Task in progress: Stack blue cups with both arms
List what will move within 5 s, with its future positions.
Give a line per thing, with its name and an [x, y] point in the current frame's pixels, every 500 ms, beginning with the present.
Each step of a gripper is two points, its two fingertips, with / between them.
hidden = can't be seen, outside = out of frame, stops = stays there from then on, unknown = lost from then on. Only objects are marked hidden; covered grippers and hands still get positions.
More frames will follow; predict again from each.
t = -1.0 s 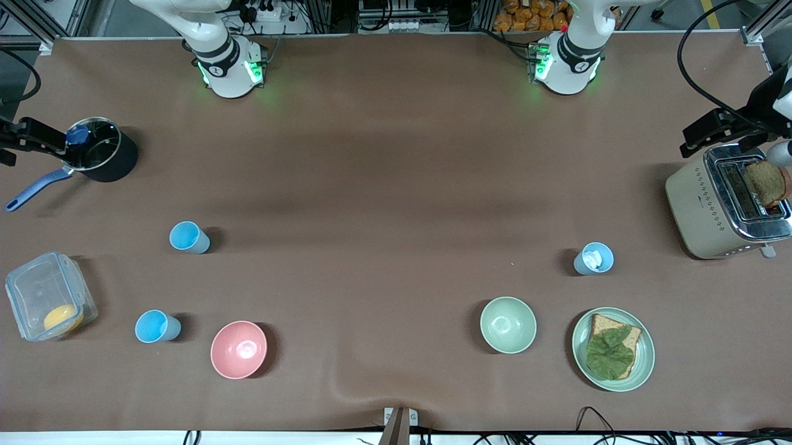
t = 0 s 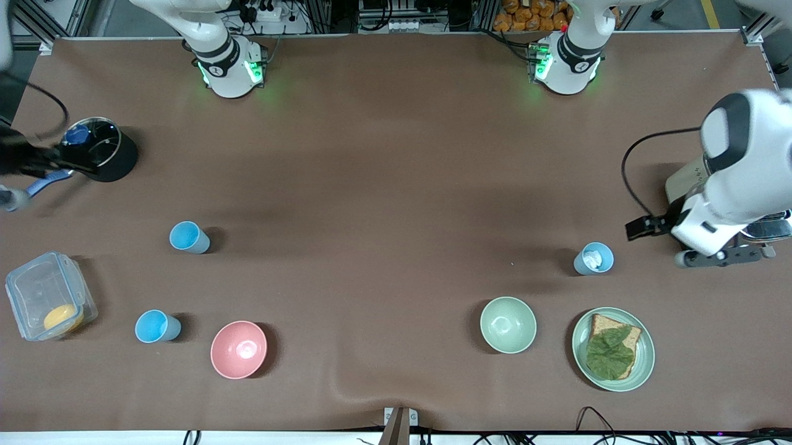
blue cup: [189, 237] [189, 237] [189, 237] [189, 237] [189, 237] [189, 237] [190, 237] [192, 236] [194, 234] [212, 229] [281, 214]
blue cup with white contents: [594, 258] [594, 258] [594, 258] [588, 259] [539, 244] [445, 206] [394, 195] [385, 193] stops
robot's left gripper: [630, 237]/[672, 233] [611, 259]/[646, 255] [600, 263]/[628, 259] [601, 261]/[604, 260] [566, 255]/[567, 255] [457, 207]/[458, 207] [398, 186]/[399, 186] [395, 195]/[395, 195] [387, 199]/[405, 199] [412, 213]/[451, 208] [476, 211]/[519, 200]
robot's right gripper: [48, 174]/[96, 170] [70, 193]/[110, 190] [103, 216]/[138, 213] [146, 226]/[178, 224] [156, 229]/[184, 228] [160, 236]/[186, 236] [173, 236]/[179, 236] [176, 236]/[177, 236] [175, 233]/[177, 233] [185, 230]/[187, 230] [252, 217]/[253, 217]

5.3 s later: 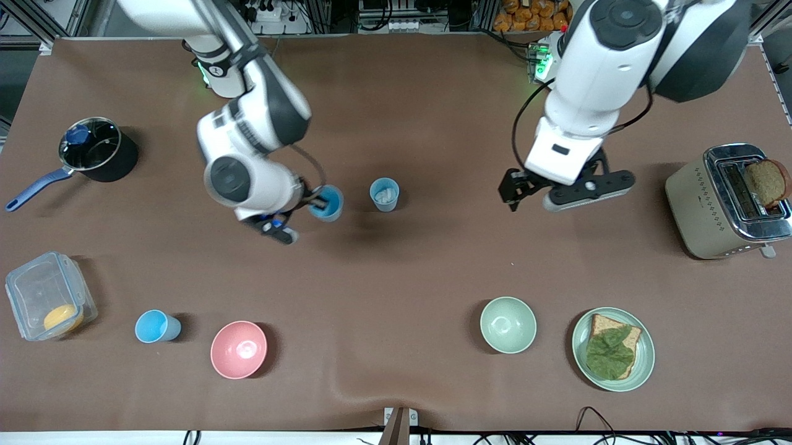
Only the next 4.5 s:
blue cup: [325, 204] [357, 189] [381, 187] [391, 183] [387, 187] stops
robot's left gripper: [511, 208]/[556, 196] [532, 200]/[577, 186] [544, 191]/[589, 175] [546, 187]/[591, 171] [595, 187]/[642, 175] [629, 179]/[679, 171] [641, 172]/[691, 165] [643, 164]/[695, 159] [664, 156]/[717, 154] [669, 154]/[722, 151]
robot's right gripper: [312, 197]/[313, 197] [347, 180]/[348, 180] [372, 175]/[373, 176] [381, 172]/[382, 172] [379, 172]/[381, 174] [352, 168]/[373, 181] [246, 177]/[284, 189] [137, 194]/[178, 199] [60, 177]/[108, 177] [55, 166]/[107, 165]

